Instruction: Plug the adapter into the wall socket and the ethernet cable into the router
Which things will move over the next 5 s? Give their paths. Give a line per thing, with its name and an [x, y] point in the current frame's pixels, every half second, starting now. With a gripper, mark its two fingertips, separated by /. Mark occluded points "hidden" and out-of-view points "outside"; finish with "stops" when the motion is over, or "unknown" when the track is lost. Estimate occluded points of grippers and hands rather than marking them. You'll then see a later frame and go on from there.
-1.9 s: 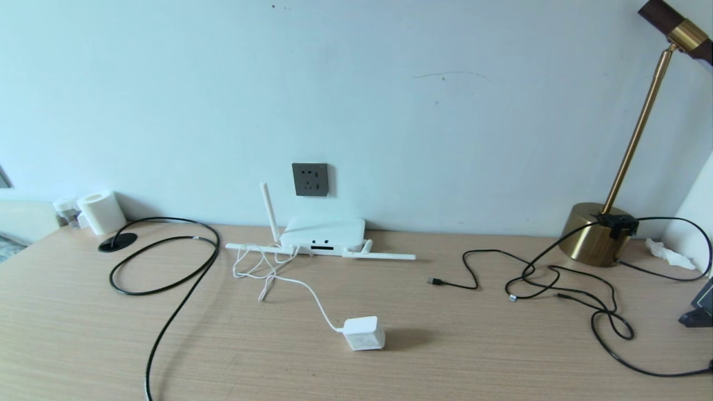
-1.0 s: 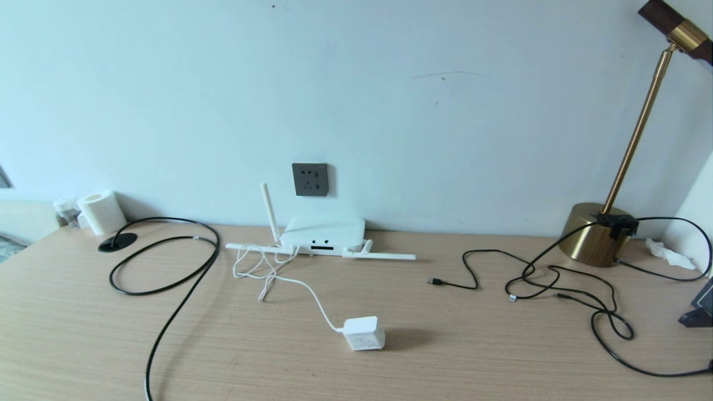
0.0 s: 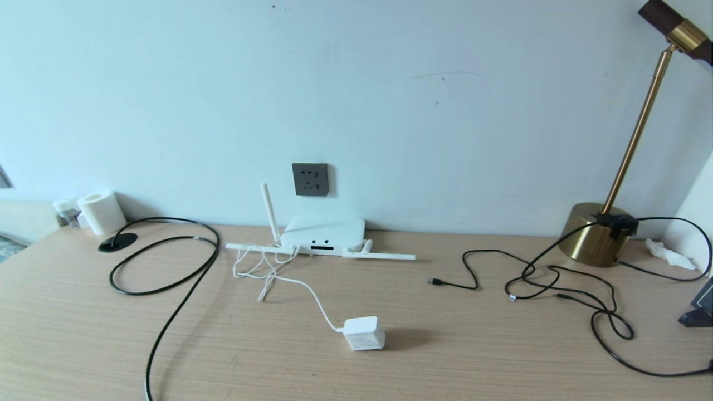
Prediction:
robot's left gripper: outside [113, 345]/[114, 347] [221, 257]/[222, 258] [288, 281]/[288, 283] [322, 304]/[322, 306] [327, 322]/[327, 324] [353, 320]/[353, 322] [355, 325]/[355, 327] [336, 335]/[336, 338] [325, 325]/[325, 328] [310, 317]/[309, 357]

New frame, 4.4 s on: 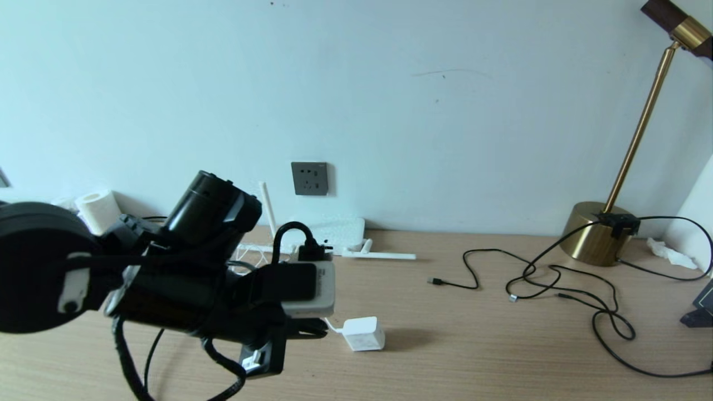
robot's left gripper: [324, 325]/[324, 328] [318, 327]/[317, 356] [295, 284]/[290, 348] [297, 273]/[294, 338] [315, 291]/[309, 354] [326, 265]/[318, 329] [348, 271]/[341, 333] [359, 286]/[357, 345] [356, 288]/[356, 344] [348, 280]/[348, 337] [340, 268]/[339, 332]

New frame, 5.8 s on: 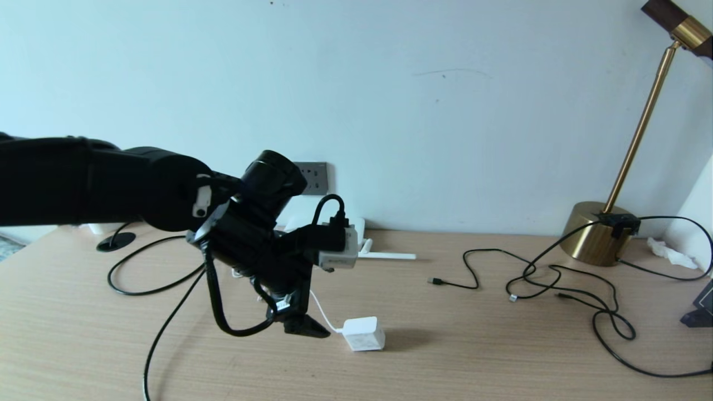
white power adapter: [364, 333] [364, 333] [364, 333] [364, 333] [365, 332] [365, 323] [363, 310] [351, 299] [301, 274] [248, 243] [233, 226]
robot's left gripper: [333, 268]/[331, 333] [341, 270]/[339, 328] [362, 279]/[359, 337] [362, 285]/[360, 340] [365, 287]/[365, 339] [368, 291]/[369, 334] [367, 305]/[367, 319] [354, 296]/[354, 311] [302, 271]/[302, 286] [238, 239]/[242, 251] [229, 222]/[237, 231]

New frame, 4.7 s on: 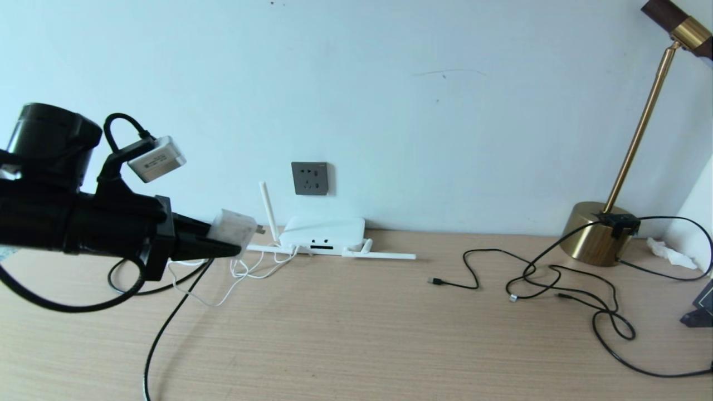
white power adapter: [232, 232] [236, 224] [261, 219] [275, 207] [281, 194] [289, 190] [293, 189] [296, 188] stops
robot's left gripper: [231, 235]/[236, 246] [231, 233]/[239, 240] [254, 228]/[263, 230] [271, 210]/[284, 213] [280, 193]/[293, 195] [293, 192]/[305, 194] [299, 195]/[310, 197] [300, 193]/[311, 194] stops

